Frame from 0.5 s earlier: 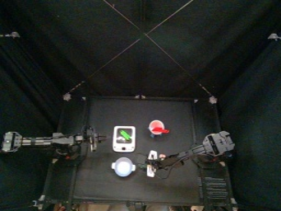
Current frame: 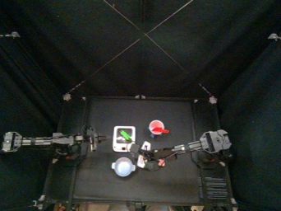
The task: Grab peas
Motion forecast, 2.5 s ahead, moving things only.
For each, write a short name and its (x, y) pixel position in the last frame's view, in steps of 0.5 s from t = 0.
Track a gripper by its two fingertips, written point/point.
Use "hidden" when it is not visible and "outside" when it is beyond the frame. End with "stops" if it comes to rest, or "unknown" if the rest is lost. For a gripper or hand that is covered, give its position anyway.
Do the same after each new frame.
robot's right gripper: (133, 160)/(136, 150) (129, 142)/(134, 135) (123, 139)/(128, 132) (121, 138)/(126, 131) stops

